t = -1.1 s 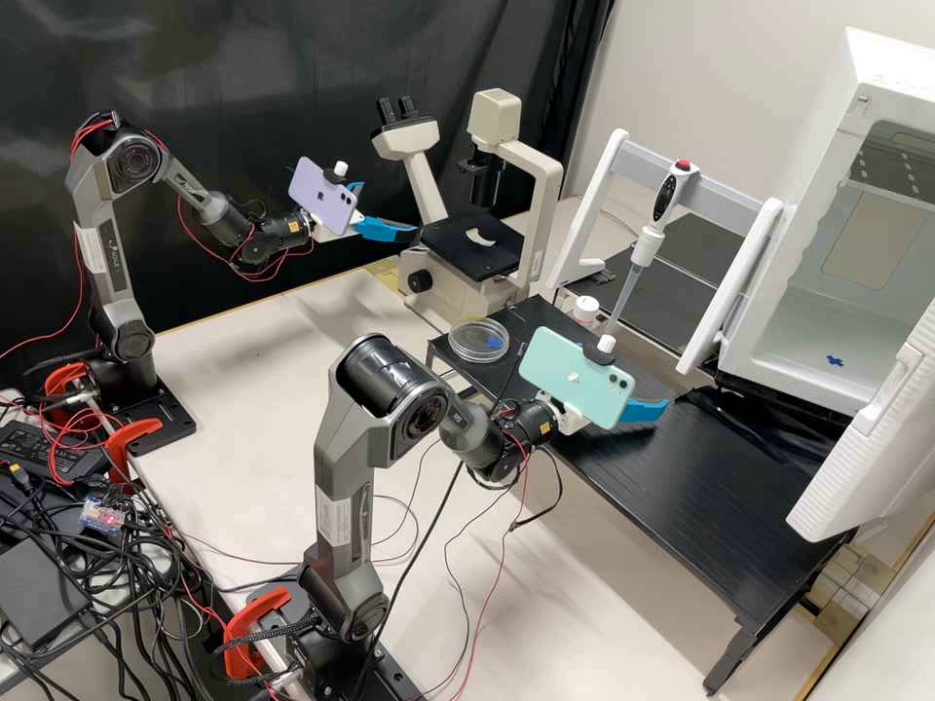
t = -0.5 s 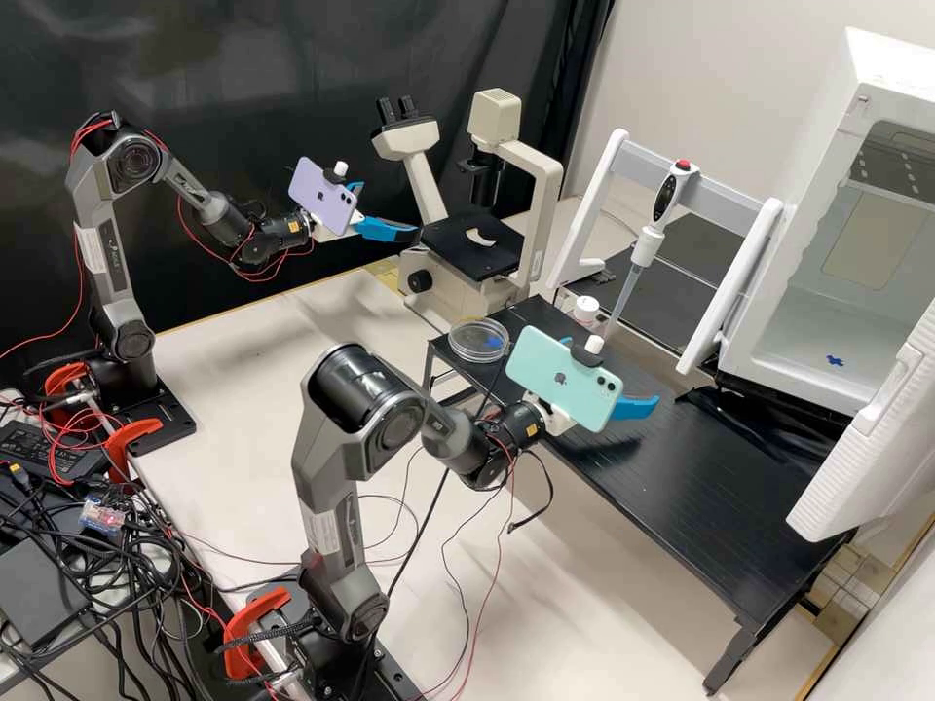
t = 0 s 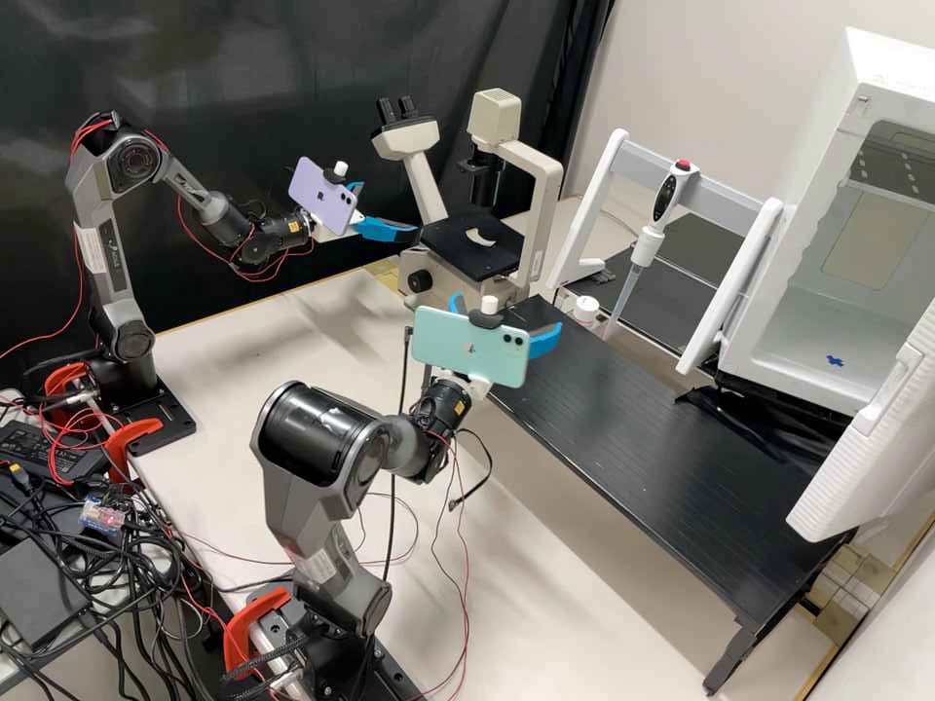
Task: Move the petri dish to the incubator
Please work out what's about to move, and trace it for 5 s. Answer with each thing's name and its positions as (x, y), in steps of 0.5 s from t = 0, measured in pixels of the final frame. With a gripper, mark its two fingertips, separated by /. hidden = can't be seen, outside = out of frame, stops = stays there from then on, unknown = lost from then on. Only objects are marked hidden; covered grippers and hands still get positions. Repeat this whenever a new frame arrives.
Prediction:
clear petri dish: hidden (478, 340) (481, 341) (486, 342) (491, 342) (491, 342) (491, 342) (489, 342) (538, 360) (642, 382) (717, 394)
robot's right gripper: (554, 332)/(471, 304) (520, 349)/(441, 330) (534, 358)/(457, 334) (540, 364)/(471, 339) (522, 357)/(470, 338) (518, 354)/(465, 337) (518, 352)/(465, 335) (519, 351)/(465, 335) (565, 371)/(511, 347) (663, 403)/(610, 367) (792, 418)/(737, 371)

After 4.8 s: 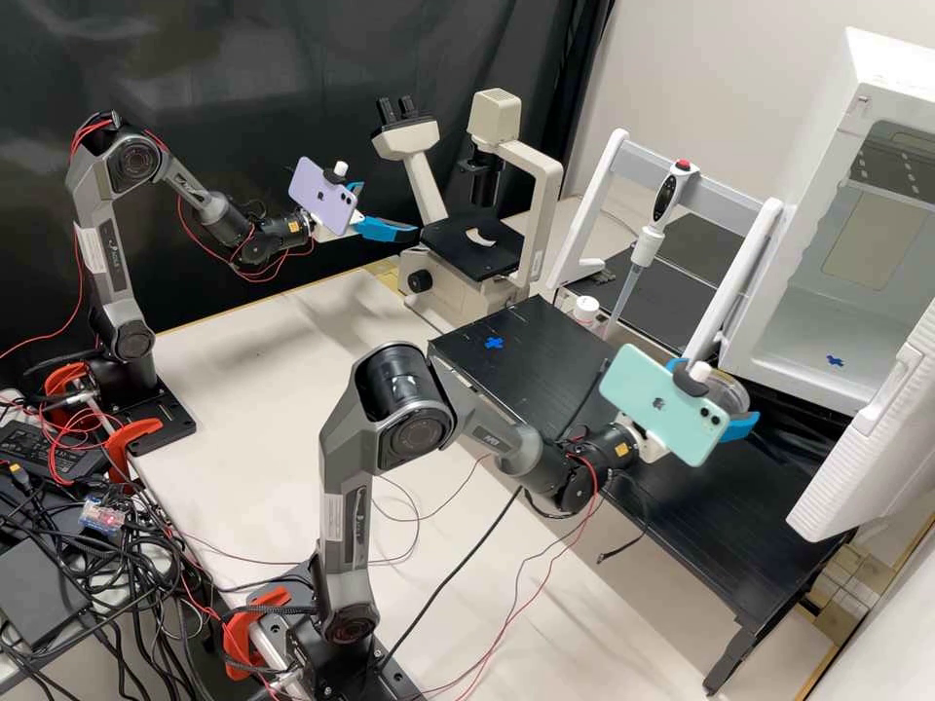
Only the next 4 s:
clear petri dish: (717, 394) hidden hidden hidden hidden (844, 355) stops
robot's right gripper: (745, 419)/(691, 375) (842, 406)/(785, 359) (872, 389)/(818, 345) (882, 385)/(829, 343) (888, 386)/(811, 329) (887, 394)/(808, 341) (873, 405)/(792, 348) (847, 429)/(763, 358) (675, 371)/(590, 313)

